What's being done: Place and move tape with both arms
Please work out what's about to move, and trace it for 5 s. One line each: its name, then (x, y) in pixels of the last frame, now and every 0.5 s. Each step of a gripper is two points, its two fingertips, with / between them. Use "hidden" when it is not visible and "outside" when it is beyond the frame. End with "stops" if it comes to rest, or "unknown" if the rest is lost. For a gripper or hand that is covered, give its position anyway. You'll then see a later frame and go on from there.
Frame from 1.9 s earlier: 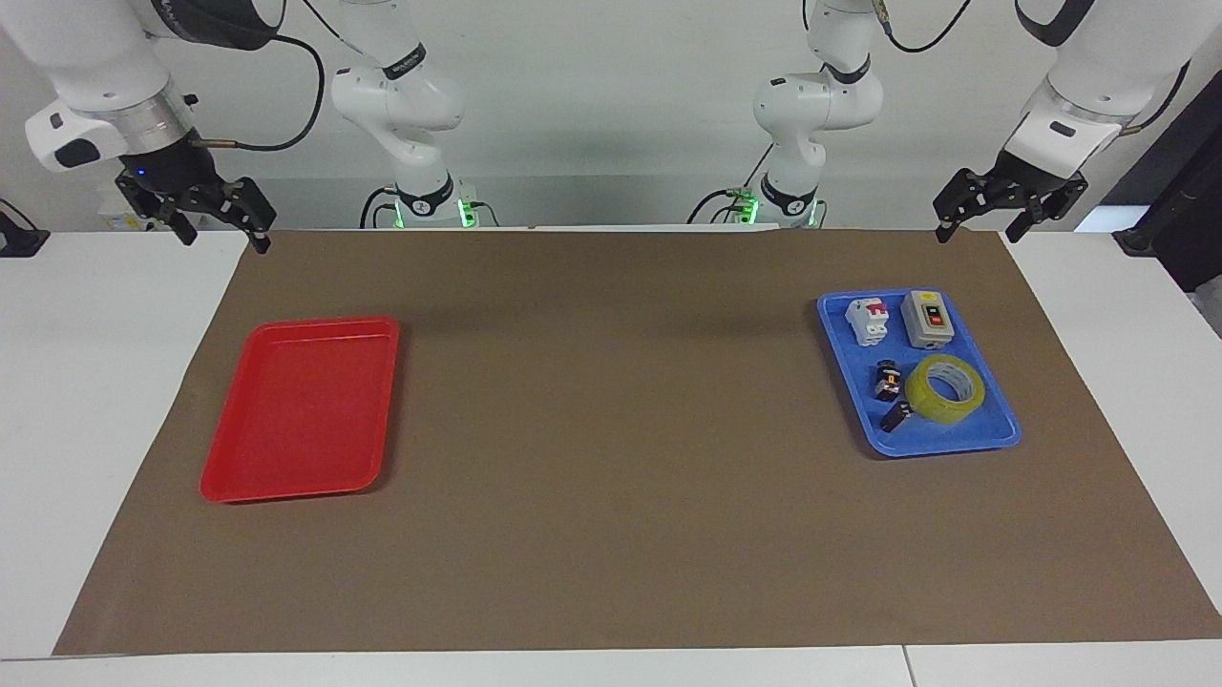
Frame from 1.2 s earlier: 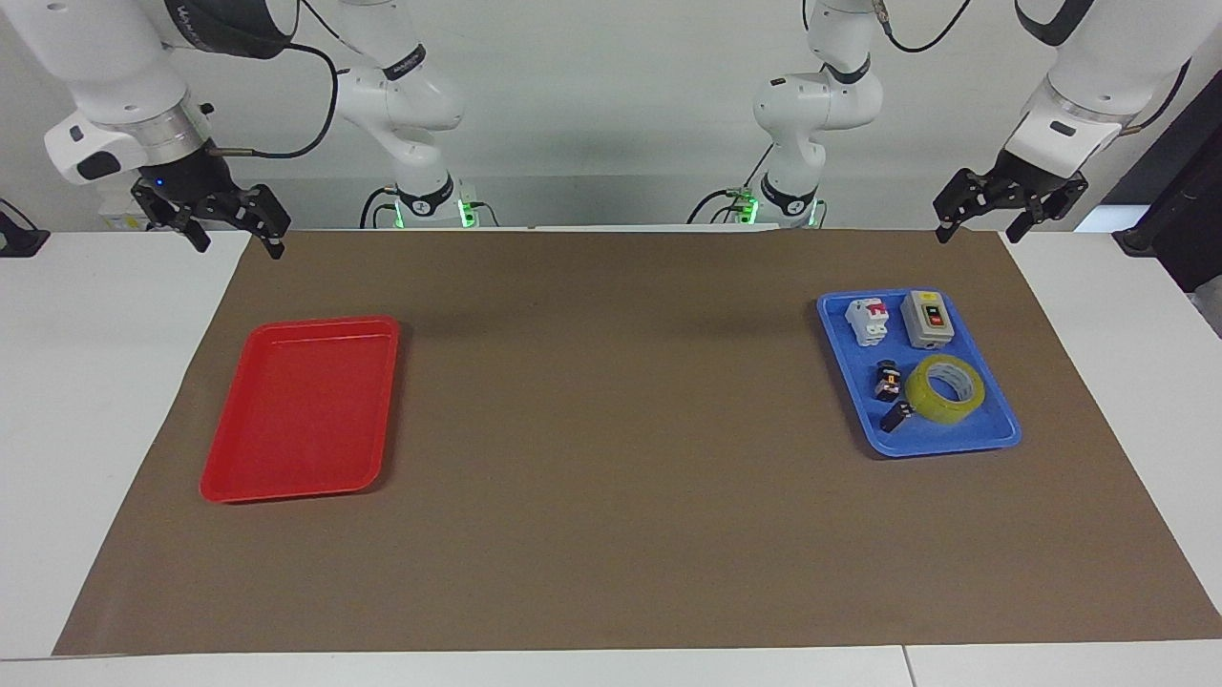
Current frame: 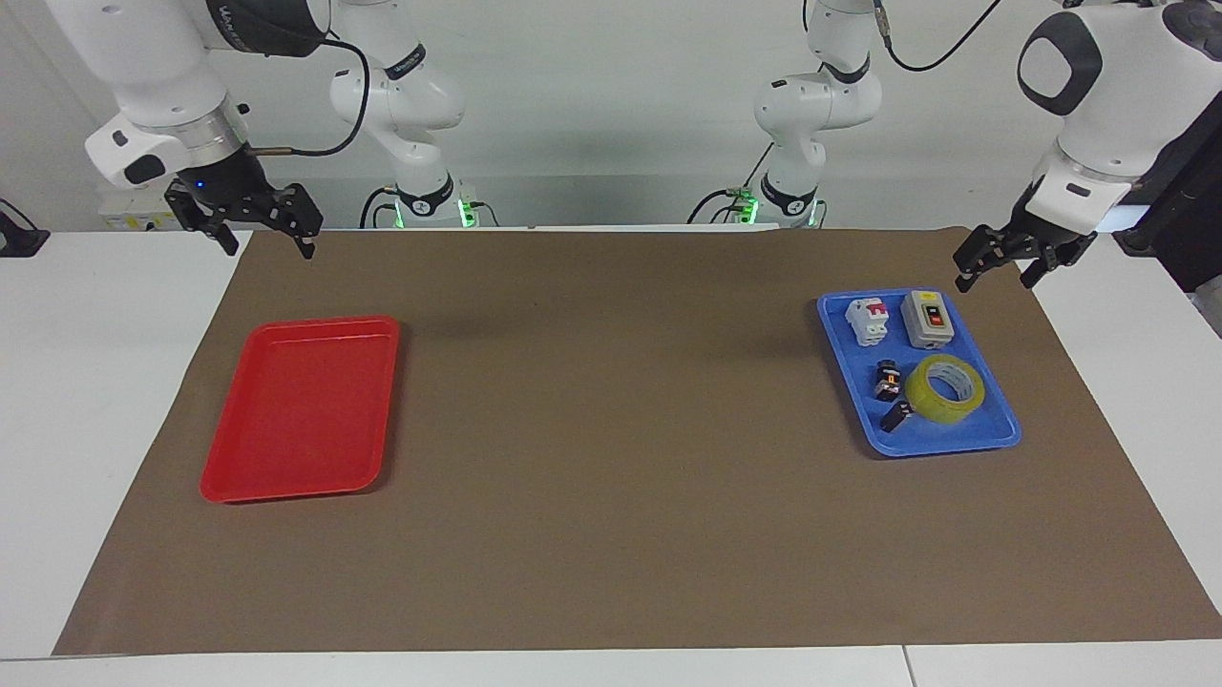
yellow tape roll: (945, 387) (945, 387) (945, 387) (945, 387) (939, 383) (944, 353) (818, 365) (672, 379) (615, 380) stops
robot's left gripper: (966, 287)/(1027, 282) (980, 342)/(1032, 334) (960, 379)/(1006, 370) (947, 383)/(988, 375) (954, 382)/(964, 380) (998, 346)/(1009, 343) (840, 367)/(852, 364) (680, 379)/(691, 377) (625, 382)/(636, 381) (663, 371)/(711, 361) (807, 338)/(861, 329)
robot's right gripper: (236, 250)/(307, 253) (259, 255)/(331, 255) (265, 258)/(338, 257) (267, 258)/(339, 257) (265, 260)/(338, 259) (265, 261)/(338, 260) (265, 261)/(338, 260) (265, 261)/(338, 260) (269, 268)/(342, 266) (302, 276)/(374, 272) (487, 320)/(549, 317)

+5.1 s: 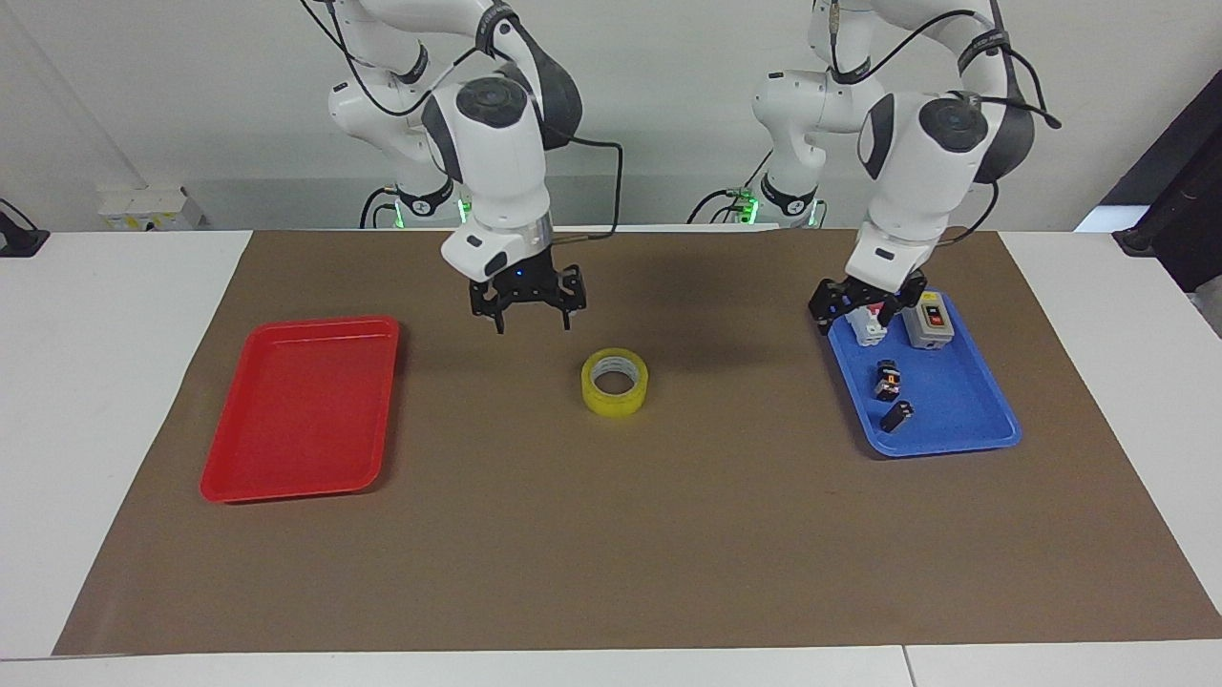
yellow tape roll: (615, 382) (615, 382) (615, 382) (608, 381) (516, 374) (338, 388) (304, 382) (312, 391) stops
robot's left gripper: (827, 332)/(882, 324) (934, 283)/(993, 275) (954, 259)/(1014, 253) (942, 259)/(1003, 254) stops
robot's right gripper: (504, 331)/(564, 328) (546, 358)/(600, 353) (561, 380)/(609, 375) (581, 386)/(592, 384) (482, 376)/(495, 375) (293, 393)/(307, 390) (266, 387)/(279, 385) (277, 396)/(290, 394) (274, 401)/(294, 398) (223, 358)/(285, 353) (189, 243)/(259, 242)

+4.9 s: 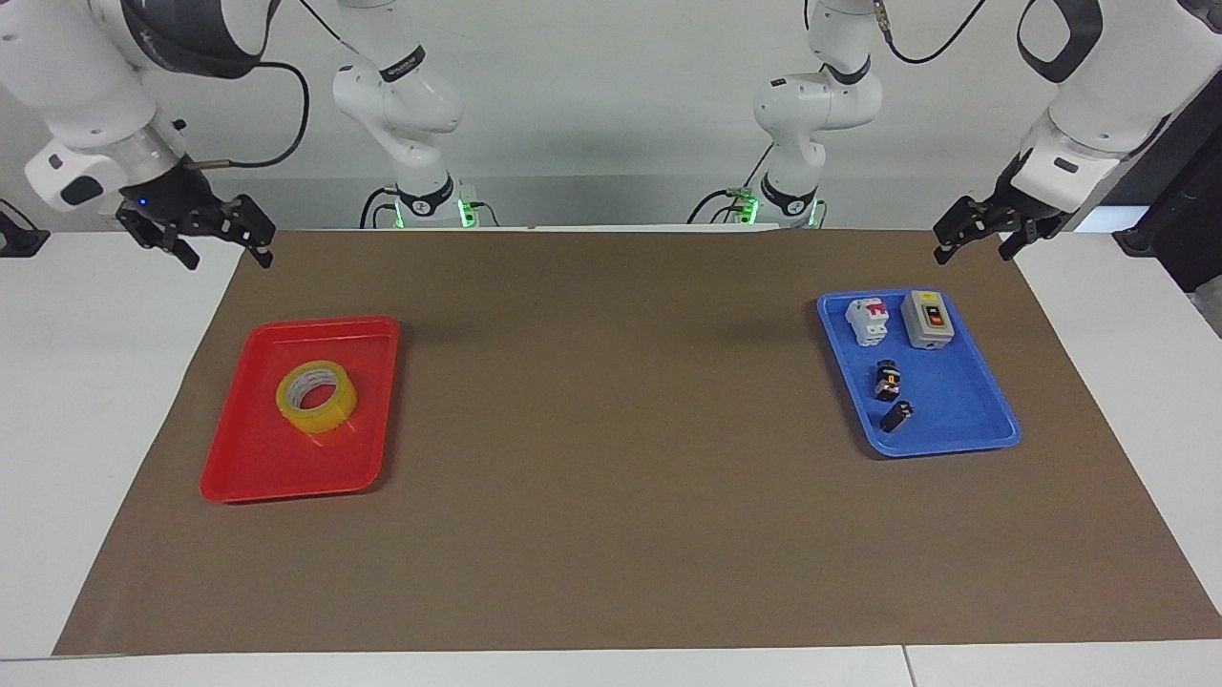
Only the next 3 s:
robot's right gripper: (195, 260)/(264, 258) (182, 214)/(254, 214) (198, 212)/(271, 214) (192, 214)/(264, 218) (190, 214)/(261, 220) (196, 229)/(265, 236) (203, 247)/(270, 254)

